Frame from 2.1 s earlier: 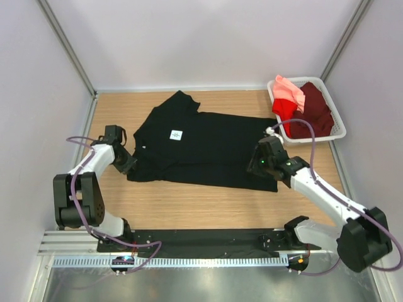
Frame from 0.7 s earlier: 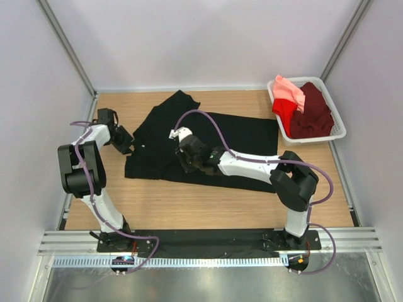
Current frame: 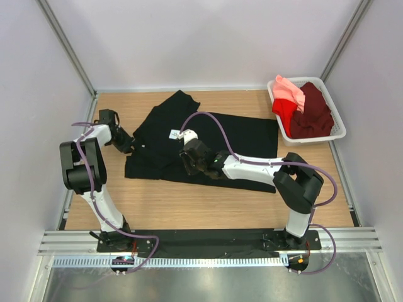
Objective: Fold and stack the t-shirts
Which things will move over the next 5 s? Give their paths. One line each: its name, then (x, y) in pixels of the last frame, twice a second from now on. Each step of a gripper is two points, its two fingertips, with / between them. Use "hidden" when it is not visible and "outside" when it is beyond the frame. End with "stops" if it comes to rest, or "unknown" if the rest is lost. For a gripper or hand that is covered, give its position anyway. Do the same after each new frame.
robot's left gripper: (135, 150)/(138, 148) (139, 147)/(139, 147) (144, 133)/(144, 133) (149, 124)/(149, 124) (155, 126)/(155, 126) (157, 128)/(157, 128) stops
robot's right gripper: (185, 167)/(189, 165) (186, 168)/(190, 166) (186, 168)/(190, 166) (179, 164)/(185, 161) (169, 159)/(174, 156) (160, 163)/(164, 159) (161, 160)/(165, 157) (158, 157)/(161, 154) (161, 157)/(164, 154) (164, 154)/(164, 154) (170, 147)/(170, 147)

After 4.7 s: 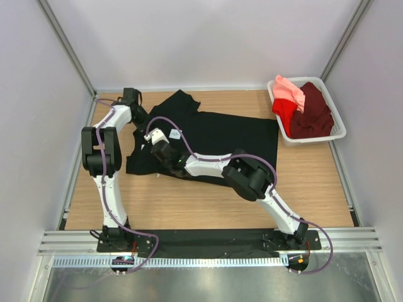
black t-shirt: (201, 145) (201, 145) (201, 145) (201, 145) (201, 146) (200, 148) (200, 150) stops
robot's left gripper: (155, 129)/(155, 129) (156, 127)/(156, 127) (139, 128)/(147, 123) (126, 172)/(135, 165) (130, 176)/(137, 168) (128, 172)/(130, 170) (125, 170)/(125, 170) (115, 173)/(120, 168) (138, 137)/(145, 133) (147, 135)/(153, 133) (152, 136)/(158, 134)
robot's right gripper: (166, 153)/(166, 153) (174, 140)/(174, 140) (178, 143)/(182, 142) (200, 162)/(207, 160) (216, 175)/(223, 174) (218, 176)/(225, 175) (222, 179)/(229, 178) (225, 190)/(232, 189) (202, 169)/(208, 168) (181, 152)/(185, 152) (180, 155)/(185, 154)

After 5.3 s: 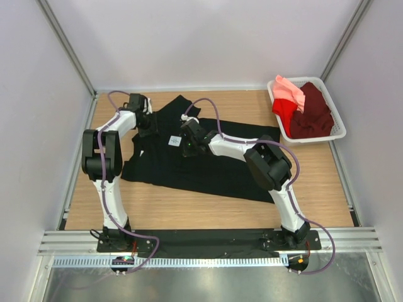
robot's left gripper: (154, 137)/(160, 136) (159, 135)/(159, 135) (158, 134)/(158, 134) (157, 130)/(157, 130) (154, 134)/(157, 134) (157, 136)/(158, 136) (158, 137)/(158, 137) (160, 133)/(160, 133) (147, 129)/(155, 127) (125, 168)/(135, 162) (129, 179)/(137, 172)
robot's right gripper: (183, 155)/(183, 154) (184, 153)/(184, 153) (186, 153)/(186, 153) (187, 152)/(187, 152) (187, 152)/(187, 152) (187, 152)/(187, 152) (187, 152)/(187, 152) (188, 152)/(188, 152) (189, 154)/(194, 154) (206, 163)/(214, 162) (226, 185)/(231, 185)

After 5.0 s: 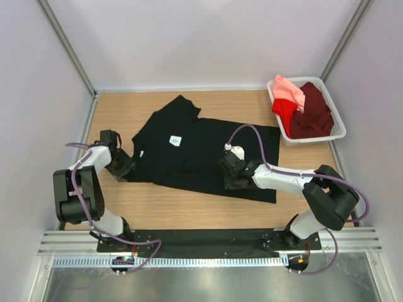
black t-shirt: (201, 154) (200, 154) (194, 156) (191, 157) (191, 157) (191, 157) (191, 157) (188, 158) (183, 158) (176, 159) (176, 160)
robot's left gripper: (128, 179)/(136, 172) (122, 178)/(131, 170) (113, 183)/(123, 174) (99, 162)/(109, 151) (134, 109)/(145, 104) (131, 126)/(142, 121) (138, 142)/(145, 138) (133, 162)/(140, 158) (124, 167)/(132, 161) (113, 171)/(123, 164) (121, 113)/(133, 106)
robot's right gripper: (228, 185)/(233, 185) (236, 188)/(241, 188) (233, 198)/(241, 197) (230, 185)/(239, 184) (210, 152)/(219, 151) (212, 158)/(220, 157) (227, 182)/(230, 182) (231, 189)/(235, 189) (233, 197)/(238, 196) (237, 200)/(242, 199) (220, 179)/(228, 177)

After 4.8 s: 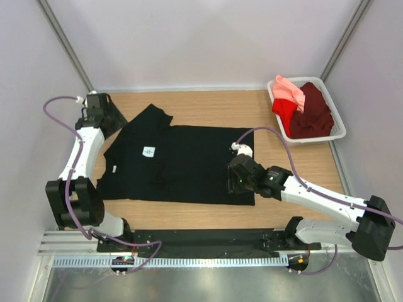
robot's left gripper: (113, 132)/(124, 124) (129, 114)/(140, 109) (136, 107)/(146, 103) (145, 109)/(152, 107) (152, 110)/(152, 110) (148, 103)/(148, 103) (146, 102)/(146, 102) (143, 103)/(143, 103) stops
robot's right gripper: (226, 187)/(233, 186) (215, 172)/(224, 170) (207, 172)/(216, 169) (205, 171)/(213, 168) (204, 169)/(213, 167) (226, 134)/(235, 134) (243, 128)/(251, 129) (248, 128)/(256, 130) stops

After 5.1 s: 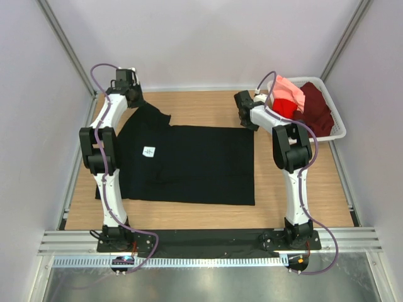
black t-shirt: (176, 159) (176, 161) (176, 163) (176, 165) (176, 169) (176, 172) stops
robot's left gripper: (143, 105)/(143, 105) (143, 105)/(143, 105) (129, 113)/(129, 113) (121, 124)/(121, 124) (115, 141)/(115, 141) (113, 152)/(113, 152) (109, 163)/(111, 162) (122, 156)/(127, 152) (114, 158)/(123, 153) (108, 159)/(115, 152) (118, 120)/(127, 113)
robot's right gripper: (249, 127)/(255, 129) (252, 128)/(252, 128) (255, 133)/(255, 133) (254, 142)/(254, 142) (254, 158)/(254, 158) (255, 162)/(255, 162) (252, 166)/(255, 166) (242, 159)/(245, 159) (240, 165)/(243, 166) (196, 147)/(202, 147) (157, 154)/(164, 152)

